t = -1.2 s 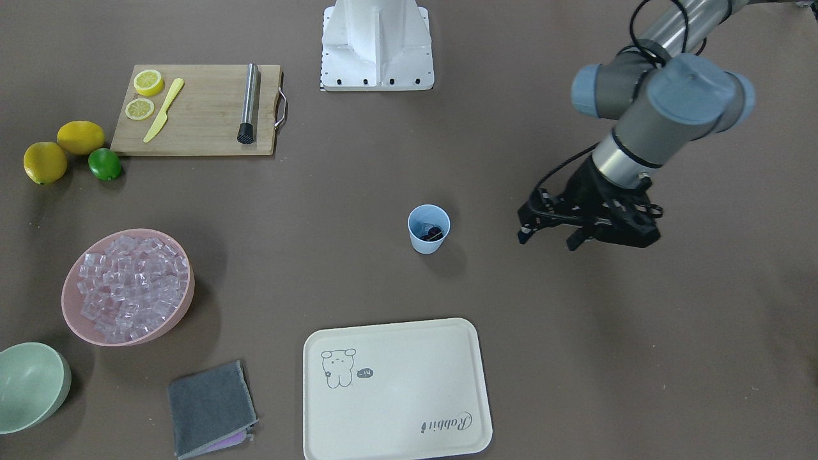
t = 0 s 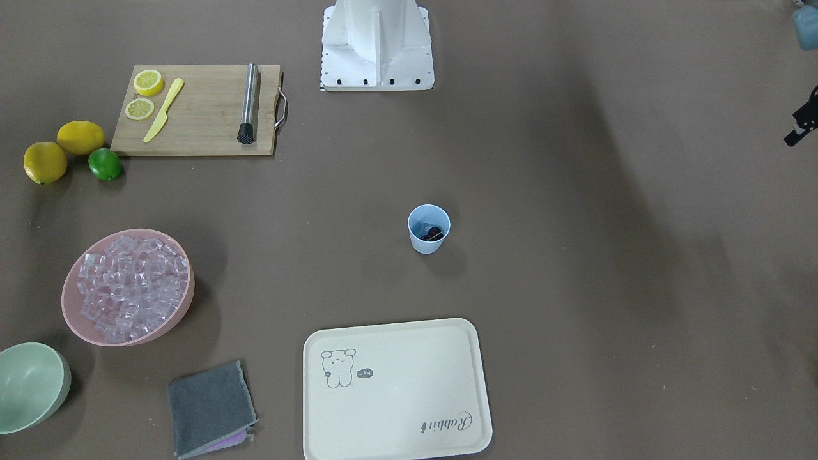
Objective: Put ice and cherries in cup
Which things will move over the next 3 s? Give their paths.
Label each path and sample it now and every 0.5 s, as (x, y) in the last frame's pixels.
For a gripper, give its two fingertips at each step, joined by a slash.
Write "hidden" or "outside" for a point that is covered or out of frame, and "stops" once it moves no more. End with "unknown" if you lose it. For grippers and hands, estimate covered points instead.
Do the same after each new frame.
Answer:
robot's left gripper: outside/(806, 138) outside/(803, 125) outside/(812, 176) outside stops

